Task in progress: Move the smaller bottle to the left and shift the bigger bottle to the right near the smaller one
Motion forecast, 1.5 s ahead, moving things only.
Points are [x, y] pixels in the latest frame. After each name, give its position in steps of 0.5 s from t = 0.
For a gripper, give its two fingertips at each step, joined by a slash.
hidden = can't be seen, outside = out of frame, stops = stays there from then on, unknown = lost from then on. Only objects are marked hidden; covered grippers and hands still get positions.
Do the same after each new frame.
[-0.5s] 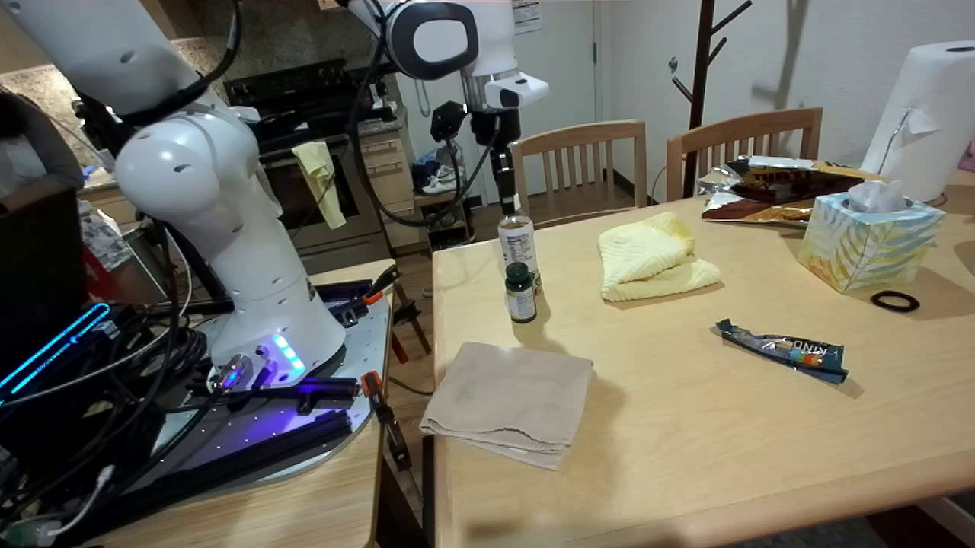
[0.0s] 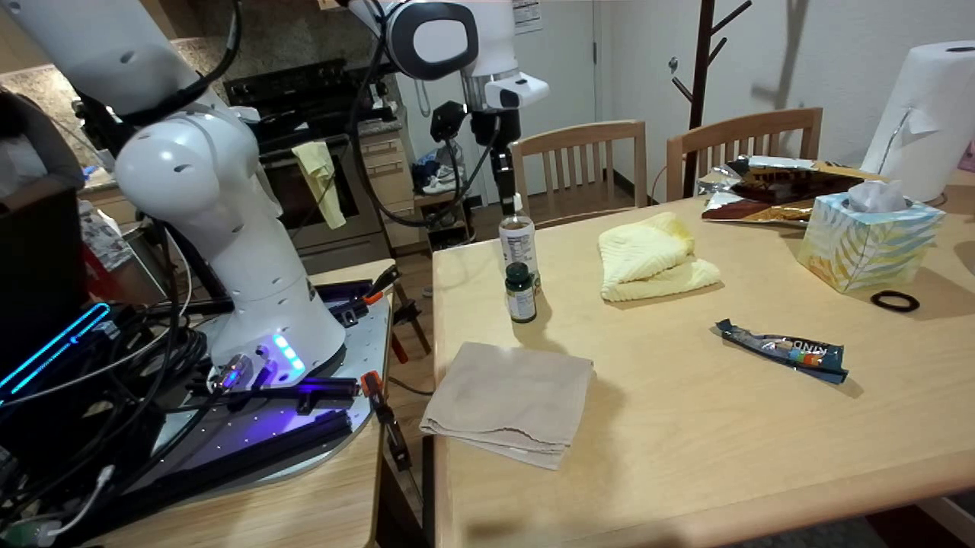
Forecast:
gripper: [508, 214]/[506, 206] [509, 213]/[505, 196] [515, 190]/[510, 172] [527, 170]/[521, 152]

